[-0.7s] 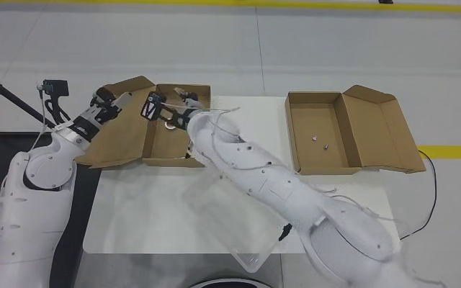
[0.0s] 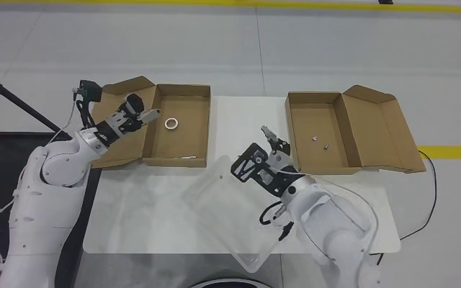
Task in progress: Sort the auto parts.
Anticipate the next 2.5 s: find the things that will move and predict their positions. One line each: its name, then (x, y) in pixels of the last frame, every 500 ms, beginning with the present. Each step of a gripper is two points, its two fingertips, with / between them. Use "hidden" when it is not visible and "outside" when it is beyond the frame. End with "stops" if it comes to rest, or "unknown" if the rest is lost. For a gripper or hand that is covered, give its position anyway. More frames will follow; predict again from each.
clear plastic tray: (238, 212) (238, 212) (238, 212) (238, 212) (247, 207) (256, 202)
black elongated auto part: (286, 231) (286, 231) (286, 231) (286, 231) (292, 227) (297, 222)
robot's right gripper: (237, 158)/(268, 125) (241, 184)/(275, 142) (264, 213)/(294, 173) (275, 214)/(305, 178) (287, 200)/(321, 169) (283, 178)/(326, 153)

